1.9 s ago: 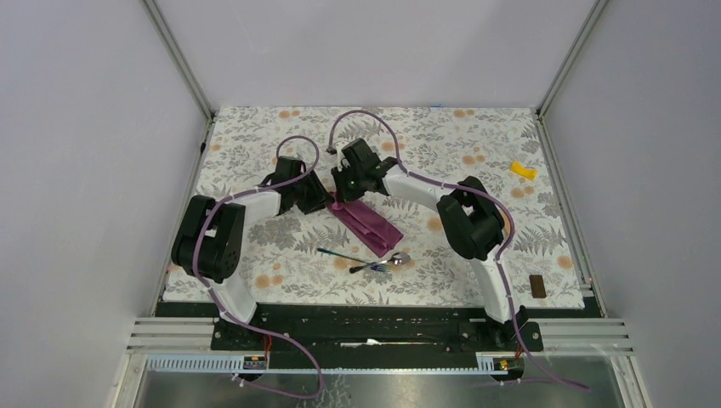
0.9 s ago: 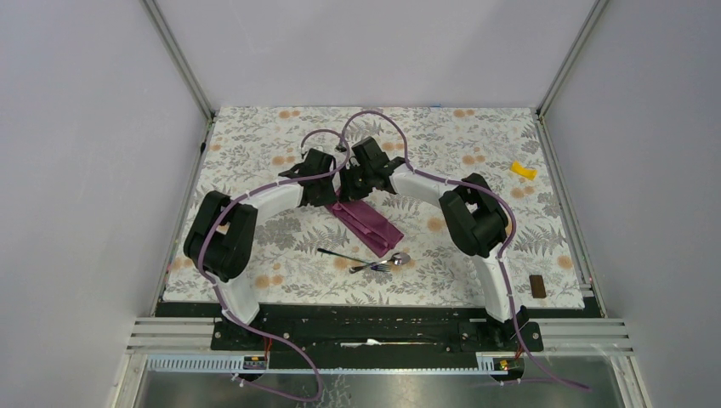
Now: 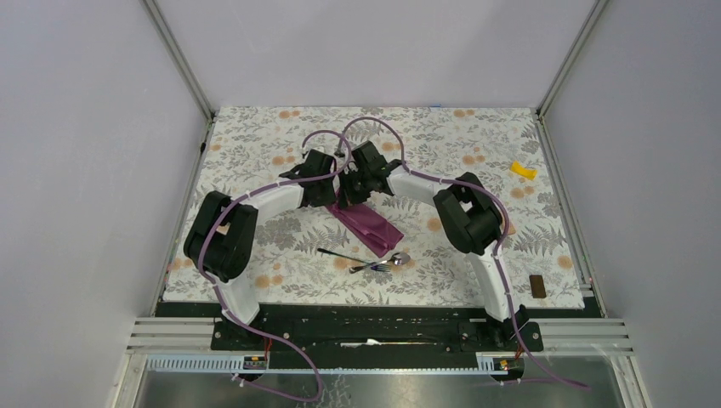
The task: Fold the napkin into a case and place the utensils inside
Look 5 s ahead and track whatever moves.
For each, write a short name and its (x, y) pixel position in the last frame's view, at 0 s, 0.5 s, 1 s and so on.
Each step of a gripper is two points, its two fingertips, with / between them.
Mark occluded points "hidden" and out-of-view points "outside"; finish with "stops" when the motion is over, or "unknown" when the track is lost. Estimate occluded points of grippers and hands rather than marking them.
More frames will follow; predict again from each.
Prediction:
robot's left gripper: (331, 200)/(331, 200) (330, 202)/(330, 202) (331, 201)/(331, 201) (326, 202)/(332, 200) (316, 201)/(318, 200) (322, 207)/(326, 205) (317, 196)/(319, 194) (322, 204)/(322, 204) (320, 206)/(322, 204) (314, 208)/(317, 207) (315, 212)/(318, 211)

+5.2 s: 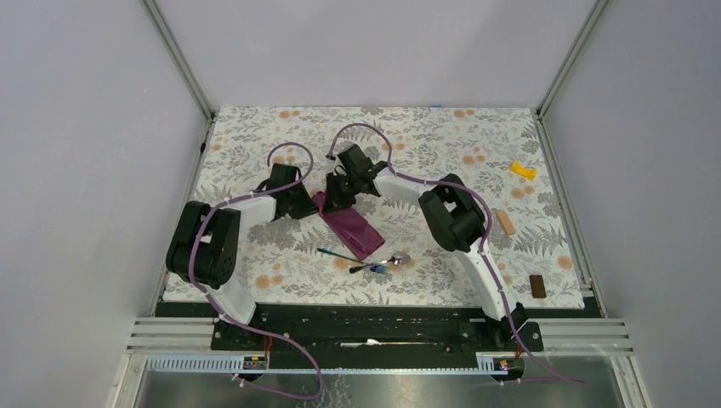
robot's left gripper: (316, 211)/(318, 210) (313, 215)/(317, 213) (315, 216)/(319, 214) (311, 196)/(312, 195) (319, 194)/(320, 193) (321, 195)/(321, 195) (318, 197)/(323, 193) (315, 217)/(320, 212) (328, 236)/(333, 230) (331, 234)/(334, 230) (336, 231)/(336, 231)
robot's right gripper: (323, 213)/(324, 212) (333, 207)/(336, 207) (333, 206)/(335, 206) (332, 205)/(335, 205) (332, 205)/(334, 205) (325, 212)/(341, 205) (333, 229)/(345, 218) (340, 231)/(350, 221) (342, 234)/(350, 225) (344, 228)/(344, 228) (338, 229)/(338, 229)

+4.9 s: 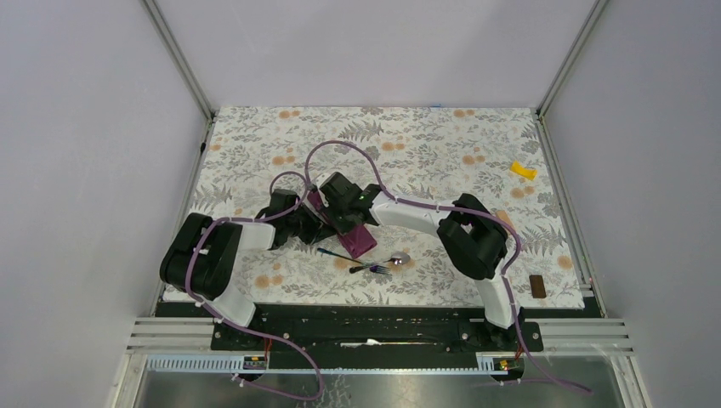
purple napkin: (342, 223) (342, 223) (343, 222) (344, 221) (343, 218) (342, 216) (338, 211) (346, 205) (368, 200) (378, 199) (377, 200)
robot's left gripper: (335, 231)/(336, 231) (334, 232)/(334, 231) (317, 205)/(318, 203) (329, 204)/(329, 204) (326, 203)/(326, 203) (324, 204)/(324, 203) (302, 178)/(309, 172) (291, 173)/(298, 167) (342, 181)/(349, 176) (369, 166)/(373, 163) (385, 165)/(389, 162)
robot's right gripper: (339, 228)/(339, 228) (340, 231)/(341, 230) (337, 232)/(341, 228) (332, 234)/(345, 224) (331, 234)/(343, 220) (336, 224)/(336, 224) (334, 219)/(334, 219) (358, 201)/(358, 201) (394, 190)/(406, 194) (386, 220)/(391, 220) (380, 227)/(389, 227)

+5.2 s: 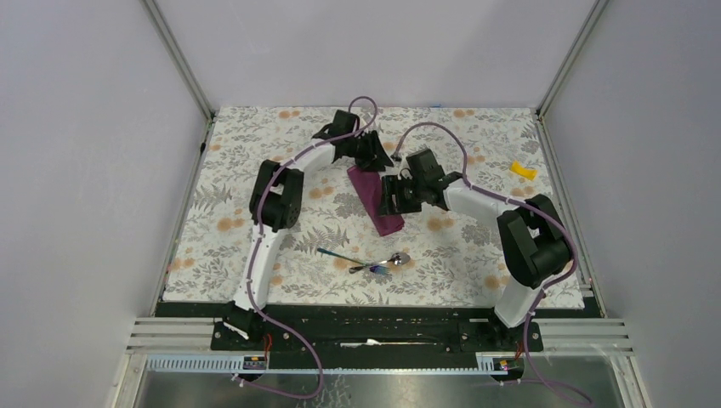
purple napkin: (376, 200) (376, 200) (378, 198) (399, 185) (459, 161) (489, 149) stops
robot's left gripper: (384, 167)/(392, 163) (317, 131)/(338, 123) (305, 179)/(330, 176) (307, 185)/(331, 182) (309, 183)/(332, 181) (312, 184)/(333, 181) (309, 184)/(330, 180) (303, 204)/(324, 193) (304, 239)/(322, 225) stops
robot's right gripper: (377, 214)/(394, 212) (367, 198)/(382, 192) (366, 200)/(381, 195) (389, 178)/(405, 180) (453, 147)/(467, 157) (483, 136)/(496, 149) (457, 130)/(481, 140) (372, 251)/(387, 235) (387, 265)/(392, 246) (400, 273)/(400, 249) (394, 260)/(394, 246)

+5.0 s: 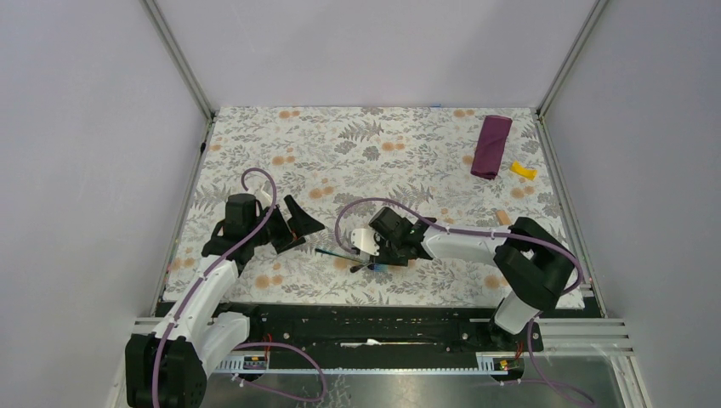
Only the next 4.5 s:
iridescent blue fork: (351, 259) (350, 254) (351, 247) (361, 220) (367, 203) stops
silver spoon: (380, 260) (386, 247) (390, 238) (394, 229) (415, 214) (448, 193) (480, 170) (486, 163) (490, 158) (493, 154)
robot's left gripper: (305, 239)/(323, 225) (305, 238)/(323, 226) (305, 239)/(323, 226) (305, 239)/(323, 226) (306, 238)/(324, 225) (308, 238)/(326, 225) (318, 236)/(334, 226) (322, 238)/(339, 228) stops
robot's right gripper: (394, 258)/(395, 246) (394, 249)/(395, 242) (396, 242)/(397, 238) (399, 232)/(399, 232) (398, 234)/(398, 234) (430, 218)/(430, 218) (480, 183)/(480, 183) (490, 180)/(490, 180) (492, 172)/(492, 172) (494, 161)/(494, 161)

